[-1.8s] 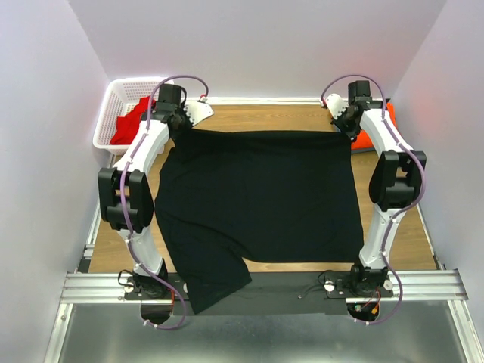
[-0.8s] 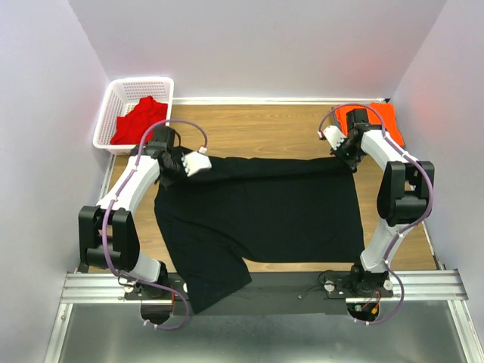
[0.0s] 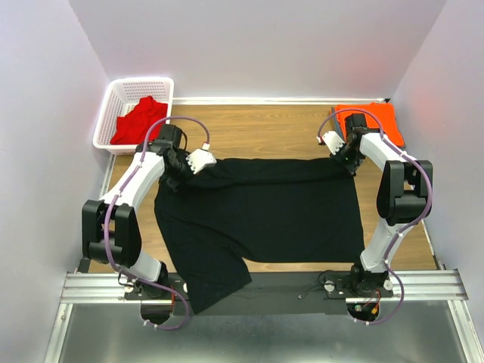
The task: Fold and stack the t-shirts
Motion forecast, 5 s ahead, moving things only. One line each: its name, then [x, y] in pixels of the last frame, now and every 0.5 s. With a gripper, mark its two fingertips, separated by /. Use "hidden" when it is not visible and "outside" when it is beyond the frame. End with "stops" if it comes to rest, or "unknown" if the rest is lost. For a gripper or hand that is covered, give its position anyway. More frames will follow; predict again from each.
robot's left gripper: [182, 188]/[182, 188] [198, 201]/[198, 201] [195, 209]/[195, 209] [193, 213]/[193, 213] [192, 205]/[192, 205] [188, 211]/[189, 218] [215, 168]/[217, 173] [242, 173]/[244, 178] [239, 189]/[241, 196] [201, 178]/[206, 186] [203, 187]/[205, 192]
robot's right gripper: [348, 173]/[348, 173] [348, 173]/[348, 173] [348, 178]/[348, 178] [348, 182]/[348, 182] [349, 176]/[349, 176] [348, 184]/[351, 180] [342, 159]/[343, 159] [337, 174]/[337, 174] stops

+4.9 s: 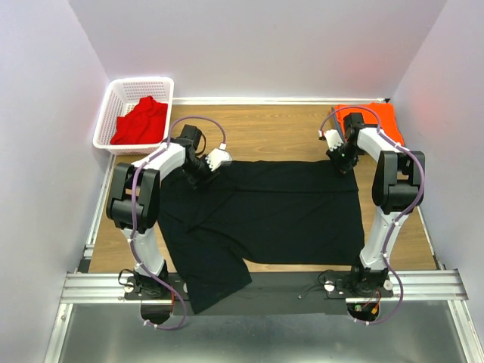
black t-shirt: [252, 219] [252, 219] [252, 219] [252, 219] [252, 219] [251, 217] [250, 209] [249, 202] stops
robot's left gripper: [202, 184]/[206, 193] [204, 191]/[204, 191] [211, 194]/[211, 194] [234, 210]/[234, 214] [203, 168]/[208, 175] [180, 173]/[184, 175] [174, 161]/[177, 162] [170, 160]/[178, 166] [165, 160]/[174, 178] [159, 207]/[163, 224] [161, 211]/[164, 230]
robot's right gripper: [338, 176]/[339, 176] [339, 176]/[339, 176] [339, 176]/[339, 176] [339, 176]/[340, 176] [340, 171]/[340, 171] [335, 170]/[335, 169] [333, 157]/[333, 157] [327, 151]/[331, 149] [327, 155]/[343, 142] [349, 234]/[354, 224] [354, 241]/[359, 231]

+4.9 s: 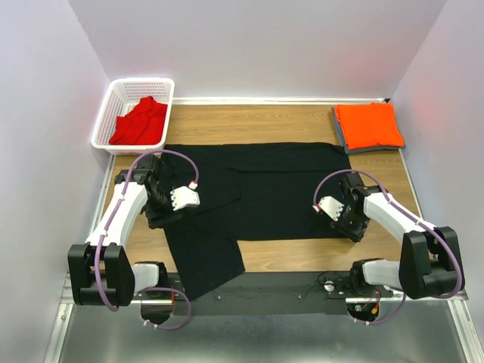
black t-shirt: [249, 202] [248, 202] [248, 201] [248, 201] [248, 201] [248, 200] [248, 195] [249, 188] [249, 180] stops
robot's left gripper: [160, 210]/[163, 228] [169, 218]/[169, 237] [186, 225]/[178, 244] [181, 237]/[167, 252] [179, 238]/[179, 238] [180, 232]/[180, 232] [172, 219]/[172, 219] [171, 203]/[171, 203] [172, 187]/[172, 187] [175, 174]/[175, 174] [178, 172]/[178, 172]
robot's right gripper: [354, 241]/[359, 231] [359, 235]/[359, 235] [354, 225]/[354, 225] [352, 223]/[352, 223] [352, 223]/[352, 223] [354, 221]/[354, 221] [357, 220]/[357, 220] [357, 207]/[357, 207] [357, 183]/[357, 183] [351, 170]/[351, 170] [352, 170]/[352, 170]

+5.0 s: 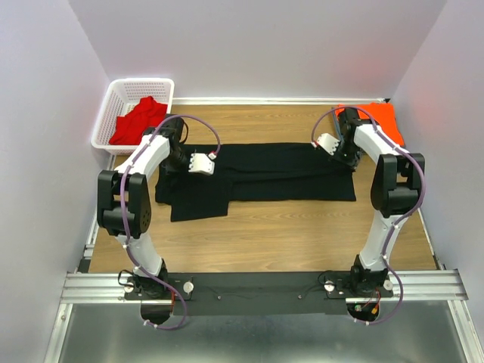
black t-shirt: [249, 176] [249, 175] [249, 175] [249, 175] [250, 177] [251, 179] [254, 186] stops
robot's left gripper: [178, 172]/[178, 172] [179, 168]/[179, 168] [156, 152]/[160, 165] [151, 179]/[160, 189] [155, 187]/[166, 198] [159, 197]/[159, 197] [155, 211]/[157, 213] [168, 205]/[170, 216] [185, 227]/[182, 238] [185, 227]/[185, 228] [194, 186]/[194, 186]
robot's right gripper: [352, 170]/[352, 170] [351, 170]/[351, 170] [352, 169]/[360, 162] [347, 191]/[357, 189] [347, 196]/[354, 196] [353, 197]/[353, 197] [360, 207]/[361, 207] [362, 201]/[367, 200] [361, 198]/[367, 197] [361, 198]/[367, 196] [361, 192]/[365, 191]

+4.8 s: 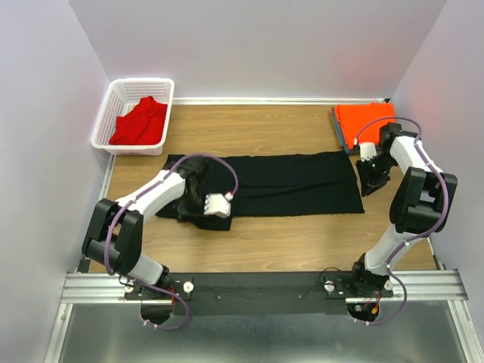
black t-shirt: [256, 187] [258, 185] [259, 185] [259, 185] [259, 185] [259, 186] [265, 183] [280, 174] [280, 174] [274, 181] [271, 183]
robot's left gripper: [189, 217]/[189, 217] [193, 155]/[193, 155] [194, 147]/[194, 147] [196, 173]/[196, 173] [192, 181]/[194, 190] [198, 184]/[203, 190] [198, 191]/[203, 197] [215, 135]/[220, 141] [210, 140]/[216, 145] [214, 150]/[219, 153] [224, 147]/[229, 149]
robot's right gripper: [362, 195]/[366, 194] [358, 187]/[362, 186] [357, 188]/[361, 188] [357, 189]/[361, 188] [354, 186]/[358, 186] [337, 184]/[340, 183] [343, 212]/[345, 211] [338, 200]/[342, 197] [342, 209]/[345, 207] [326, 229]/[328, 227] [317, 223]/[319, 220]

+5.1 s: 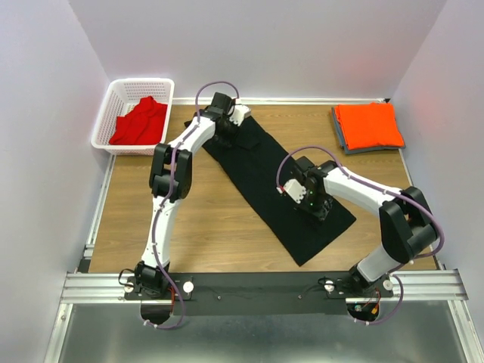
black t-shirt: [271, 183] [270, 185] [265, 188] [256, 190] [256, 187] [257, 183] [257, 182] [257, 181] [258, 178] stops
robot's left gripper: [228, 143]/[232, 146] [228, 133]/[234, 136] [208, 133]/[215, 136] [223, 148]/[229, 151] [236, 144]/[241, 147] [241, 136]/[248, 141] [234, 124]/[243, 133] [229, 148]/[236, 152] [229, 140]/[235, 143] [215, 105]/[232, 118] [196, 92]/[216, 121]
robot's right gripper: [321, 223]/[322, 221] [323, 228]/[325, 225] [300, 244]/[300, 241] [252, 237]/[254, 231] [285, 196]/[289, 193] [291, 180]/[296, 177] [281, 162]/[284, 160] [274, 150]/[276, 149] [275, 142]/[278, 141] [273, 121]/[290, 112] [277, 134]/[293, 109]

